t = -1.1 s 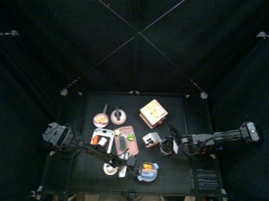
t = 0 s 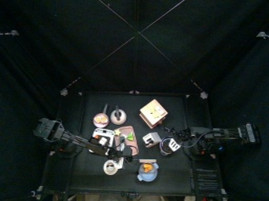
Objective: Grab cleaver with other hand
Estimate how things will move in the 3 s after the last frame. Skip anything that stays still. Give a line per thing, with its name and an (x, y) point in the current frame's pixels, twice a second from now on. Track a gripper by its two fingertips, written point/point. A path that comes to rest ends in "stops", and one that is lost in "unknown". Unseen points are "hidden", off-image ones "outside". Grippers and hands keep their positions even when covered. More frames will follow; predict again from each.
robot's right gripper: (163, 149)/(163, 149) (162, 149)/(162, 149) (156, 159)/(156, 155) (155, 164)/(155, 159) (156, 165)/(156, 159) stops

